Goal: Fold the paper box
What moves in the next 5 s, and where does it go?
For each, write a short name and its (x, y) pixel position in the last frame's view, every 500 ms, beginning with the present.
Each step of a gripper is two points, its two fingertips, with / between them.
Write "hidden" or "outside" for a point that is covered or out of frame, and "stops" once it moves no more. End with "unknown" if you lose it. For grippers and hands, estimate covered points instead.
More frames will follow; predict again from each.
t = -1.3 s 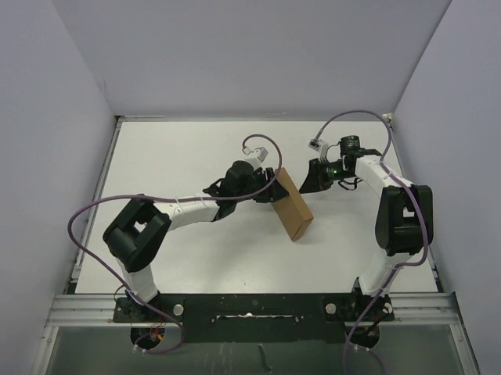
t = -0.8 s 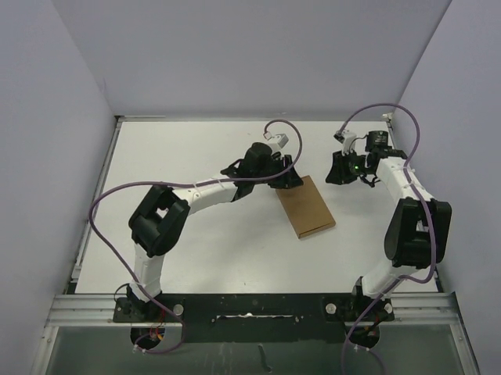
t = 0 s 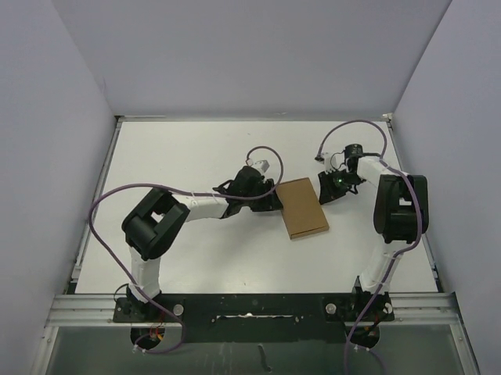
robot's left gripper: (273, 207)/(282, 206) (278, 200)/(287, 200) (282, 195)/(291, 195) (282, 197)/(291, 197) (283, 196)/(292, 196) (269, 199)/(280, 200) (249, 204)/(263, 207) (223, 172)/(246, 182) (208, 166)/(233, 178) (207, 157)/(232, 169) (203, 160)/(230, 171)
robot's right gripper: (320, 203)/(322, 202) (317, 204)/(319, 203) (323, 203)/(324, 202) (322, 204)/(323, 204) (326, 202)/(328, 202) (341, 185)/(344, 184) (337, 188)/(344, 178) (343, 167)/(366, 144) (347, 150)/(373, 132) (356, 145)/(388, 129) (356, 145)/(387, 131)

